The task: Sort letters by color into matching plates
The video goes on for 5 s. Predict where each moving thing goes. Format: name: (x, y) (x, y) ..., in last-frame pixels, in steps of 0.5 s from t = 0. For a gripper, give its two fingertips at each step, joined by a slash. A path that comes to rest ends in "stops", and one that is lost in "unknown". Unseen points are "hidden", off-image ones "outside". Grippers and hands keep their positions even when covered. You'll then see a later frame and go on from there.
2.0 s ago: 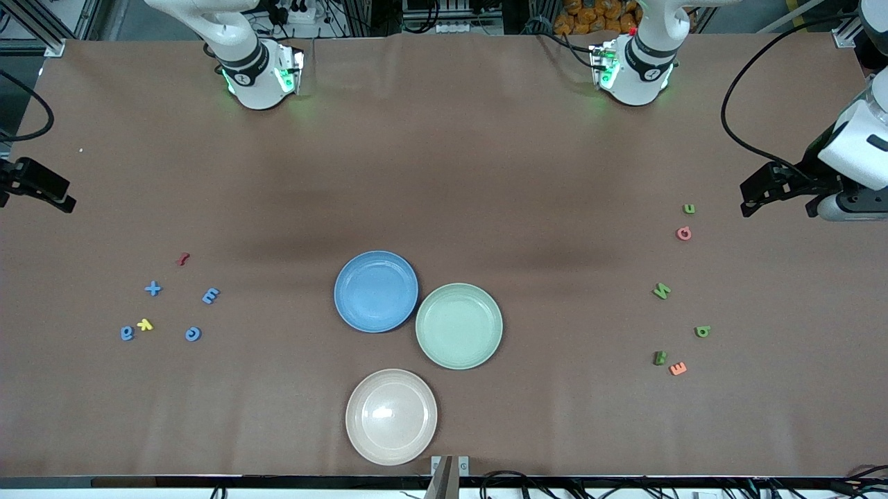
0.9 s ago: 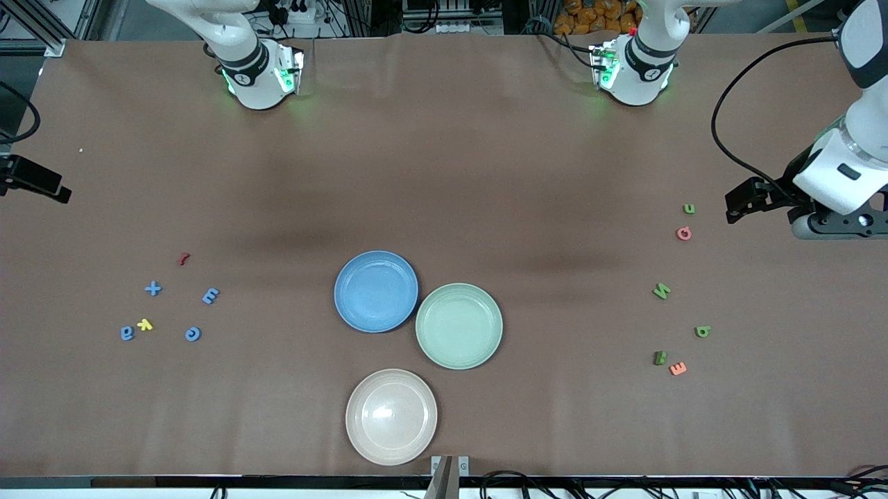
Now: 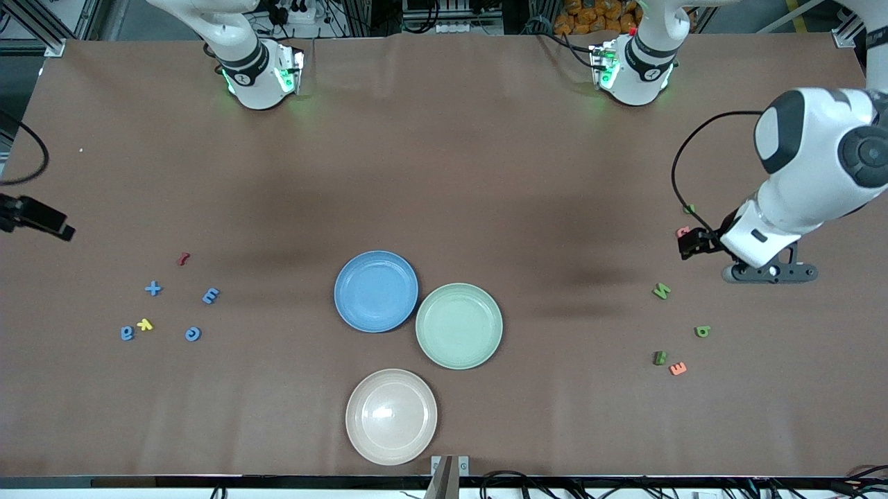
green letter B: (659, 358) (659, 358) (659, 358) (659, 358) (659, 358) (659, 358) (658, 358) (649, 359) (643, 363) (604, 358) hidden
robot's left gripper: (684, 255)/(731, 255) (672, 293)/(717, 296) (660, 316)/(701, 325) (649, 331)/(688, 343) (646, 340)/(684, 351) (640, 347)/(678, 358) (639, 352)/(661, 355) (645, 354)/(649, 354) (639, 359)/(643, 359) (596, 352)/(600, 352) (531, 333)/(534, 331)
robot's right gripper: (16, 226)/(69, 233) (83, 256)/(120, 271) (135, 271)/(159, 297) (167, 284)/(186, 312) (186, 285)/(205, 310) (194, 278)/(213, 302) (201, 280)/(217, 301) (206, 285)/(217, 299) (209, 290)/(215, 297) (208, 293)/(216, 299) (221, 306)/(232, 306)

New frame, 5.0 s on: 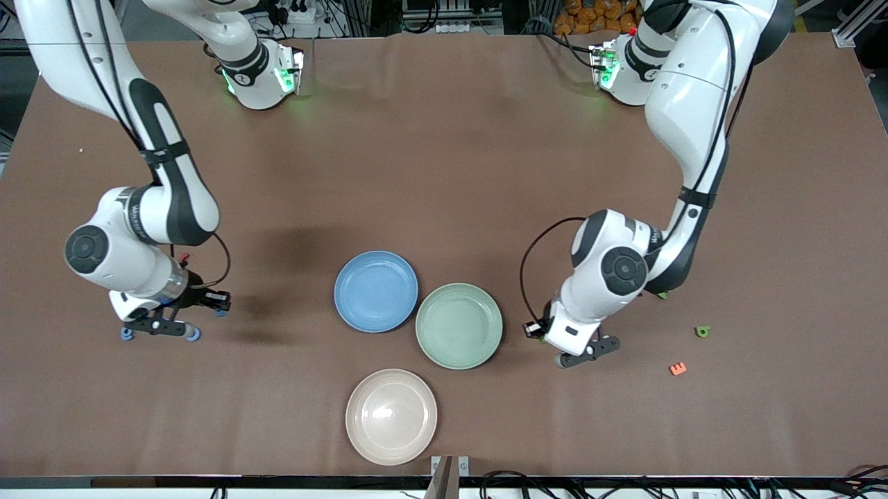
blue letter E: (221, 309) hidden hidden (377, 294) stops
robot's left gripper: (536, 334)/(540, 333) (486, 334)/(490, 333) (472, 334)/(497, 325) (522, 347)/(561, 341) (589, 338)/(629, 335) (601, 290)/(641, 288) (632, 276)/(671, 273) (684, 272)/(723, 270) (675, 239)/(712, 237) (693, 203)/(731, 199) (678, 209)/(713, 206)
robot's right gripper: (217, 305)/(228, 306) (289, 306)/(301, 303) (348, 288)/(359, 283) (351, 286)/(380, 275) (270, 298)/(310, 292) (183, 307)/(222, 311) (141, 312)/(178, 319) (154, 328)/(189, 335) (162, 332)/(195, 338) (169, 334)/(202, 340) (180, 333)/(204, 337)

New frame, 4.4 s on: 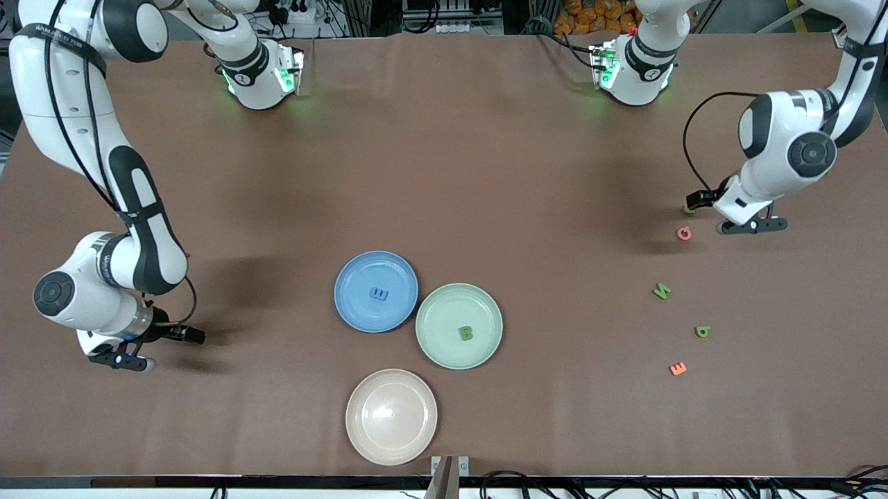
blue letter G: hidden hidden hidden (193, 334) (205, 334) hidden hidden hidden hidden hidden (358, 294)
green letter U: (688, 209) hidden hidden hidden hidden hidden (699, 208) (707, 214) (716, 227) (706, 260) (692, 300)
robot's left gripper: (693, 207)/(730, 204) (682, 207)/(718, 203) (671, 214)/(705, 211) (671, 215)/(704, 212) (672, 213)/(706, 210) (688, 206)/(706, 206) (692, 206)/(704, 205) (701, 211)/(711, 211) (711, 223)/(721, 222) (704, 256)/(714, 255) (685, 298)/(696, 296)
robot's right gripper: (168, 334)/(201, 340) (178, 332)/(205, 337) (184, 335)/(201, 338) (187, 335)/(200, 338) (196, 337)/(209, 339) (241, 336)/(253, 340) (312, 317)/(324, 323) (354, 297)/(366, 304) (346, 289)/(375, 303) (293, 306)/(326, 320) (215, 316)/(248, 330)

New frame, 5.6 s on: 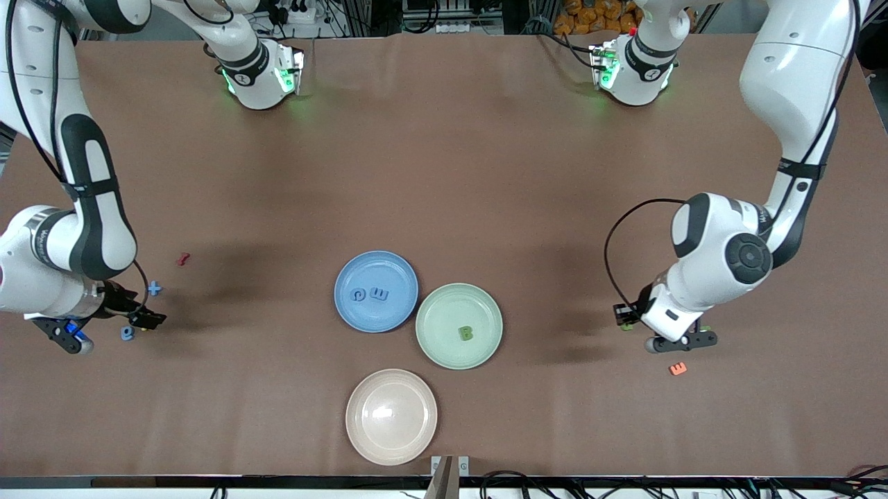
blue letter X: (153, 288) (153, 288) (153, 288) (153, 288) (153, 288) (153, 288) (163, 299) (198, 312) (249, 319) hidden hidden
green letter U: (627, 324) (568, 319) (529, 307) (491, 294) (455, 283) (447, 302) stops
robot's left gripper: (620, 321)/(630, 320) (555, 316)/(566, 315) (492, 292)/(503, 291) (449, 274)/(460, 274) (449, 278)/(461, 277) (464, 303)/(502, 297) (577, 355)/(616, 344) (619, 343)/(657, 333) (649, 344)/(684, 331) (656, 331)/(696, 332) (675, 345)/(702, 322)
robot's right gripper: (136, 298)/(163, 319) (127, 289)/(152, 311) (133, 281)/(157, 301) (143, 279)/(164, 295) (150, 284)/(161, 291) (150, 284)/(161, 289) (157, 297)/(169, 300) (185, 312)/(198, 313) (240, 322)/(253, 321) (303, 321)/(316, 317) (359, 312)/(372, 306)

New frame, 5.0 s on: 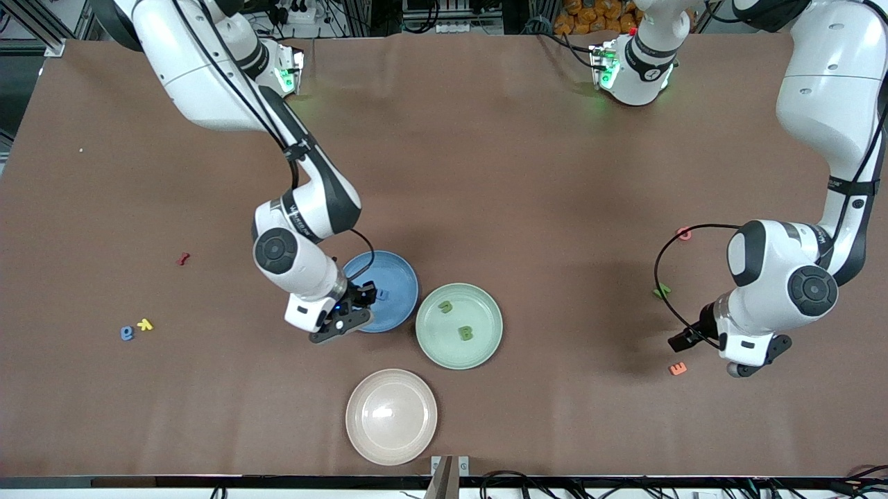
green letter P: hidden (702, 331) (702, 331) (702, 331) (702, 331) (702, 331) (702, 331) (695, 338) (688, 345) (623, 344) (525, 317)
robot's left gripper: (674, 344)/(703, 323) (693, 355)/(698, 317) (757, 349)/(736, 312) (738, 341)/(719, 306) (718, 349)/(698, 315) (718, 353)/(697, 319) (715, 347)/(700, 326) (711, 344)/(704, 334) (708, 351)/(702, 341) (631, 355)/(627, 344) (523, 326)/(521, 314)
robot's right gripper: (356, 314)/(368, 308) (376, 301)/(401, 289) (333, 312)/(369, 298) (217, 335)/(258, 329) (128, 332)/(168, 337) (84, 315)/(113, 336) (89, 311)/(92, 348) (97, 302)/(96, 338) (115, 307)/(113, 343) (125, 312)/(123, 347) (129, 318)/(128, 351)

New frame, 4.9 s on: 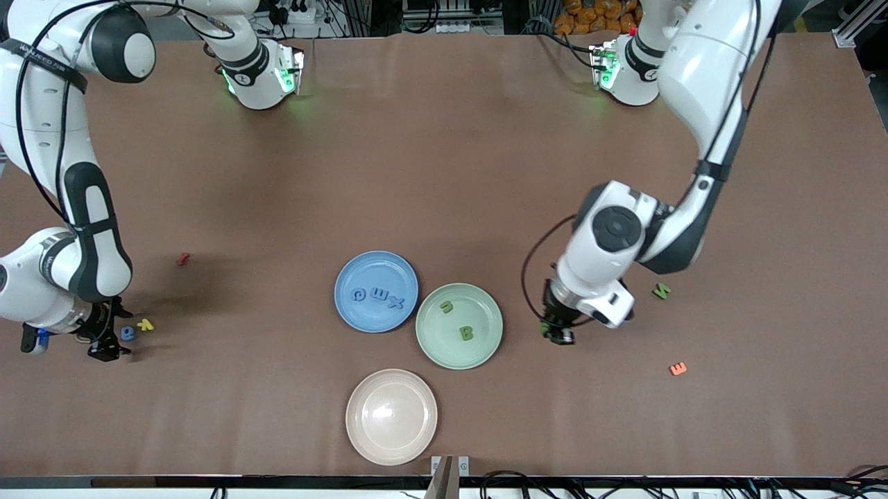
green letter P: (545, 327) (472, 291) (462, 298) stops
robot's left gripper: (550, 336)/(547, 324) (468, 295)/(468, 284) (473, 306)/(472, 277) (509, 312)/(511, 274) (545, 308)/(560, 272) (575, 303)/(604, 277) (602, 312)/(631, 285) (623, 295)/(644, 267) (652, 295)/(669, 265) (659, 311)/(672, 280) (653, 313)/(666, 283)
robot's right gripper: (128, 317)/(127, 351) (130, 326)/(130, 346) (131, 332)/(132, 345) (131, 332)/(134, 344) (128, 332)/(135, 343) (112, 328)/(121, 338) (111, 335)/(122, 344) (144, 347)/(157, 354) (206, 355)/(220, 360) (276, 350)/(292, 352) (344, 326)/(360, 325)

